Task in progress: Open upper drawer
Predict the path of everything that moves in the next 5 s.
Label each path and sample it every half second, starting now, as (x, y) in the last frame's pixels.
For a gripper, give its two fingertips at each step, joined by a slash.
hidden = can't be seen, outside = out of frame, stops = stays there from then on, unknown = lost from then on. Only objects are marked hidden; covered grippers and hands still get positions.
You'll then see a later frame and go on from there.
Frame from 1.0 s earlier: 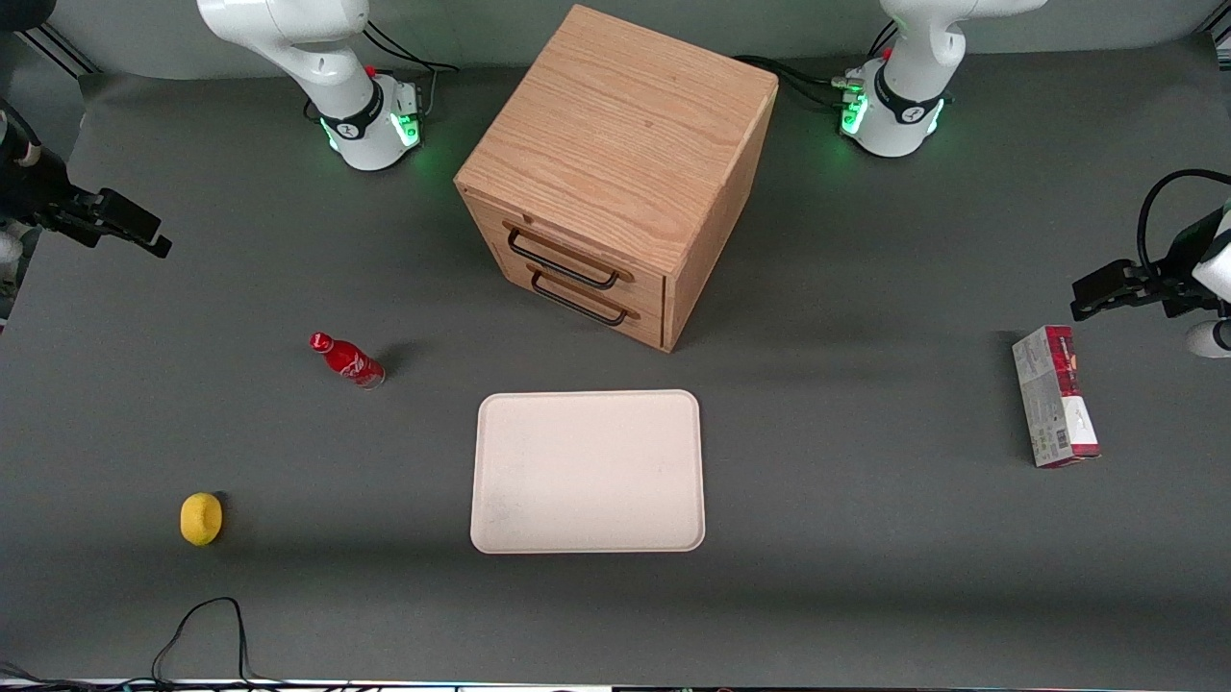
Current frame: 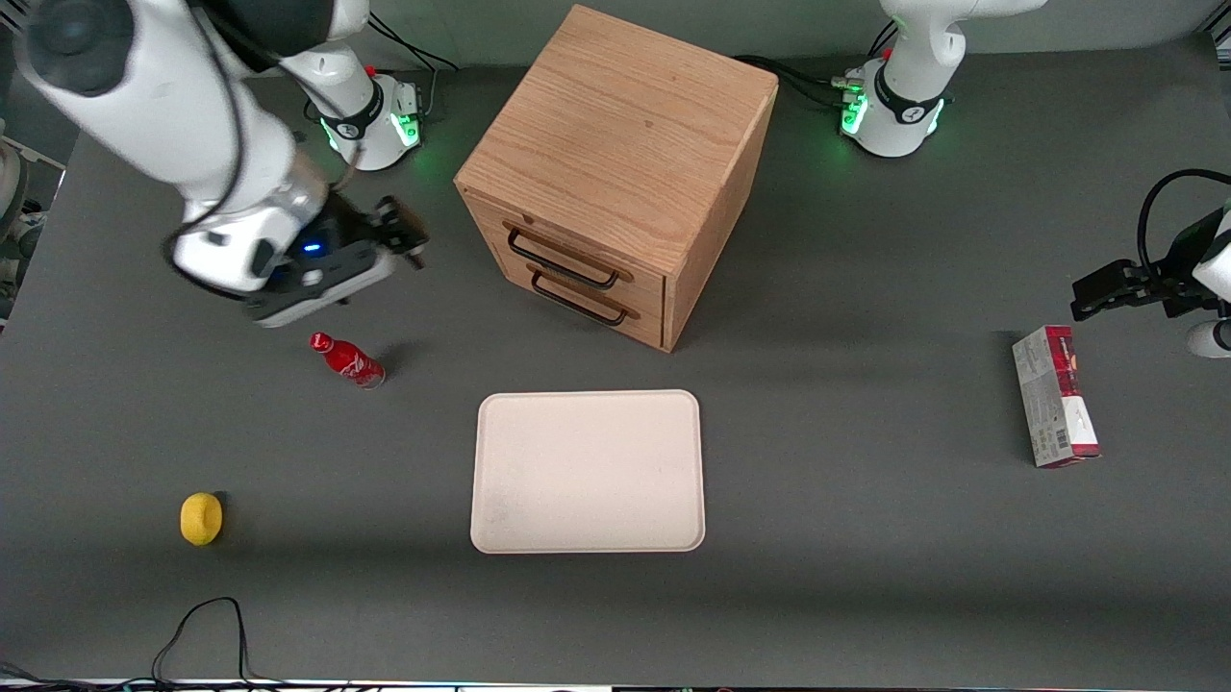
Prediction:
upper wooden drawer with black handle: (602, 192) (602, 192) (602, 192) (602, 192) (594, 208) (584, 228) (573, 248) (548, 293) (535, 315) stops
gripper: (347, 297)/(416, 263) (461, 254)/(516, 204) (501, 296)/(546, 250) (526, 302)/(568, 257) (524, 316)/(566, 271) (523, 334)/(564, 290) (493, 372)/(535, 327) (450, 422)/(495, 376) (422, 441)/(468, 396) (402, 427)/(450, 380) (217, 374)/(287, 359)

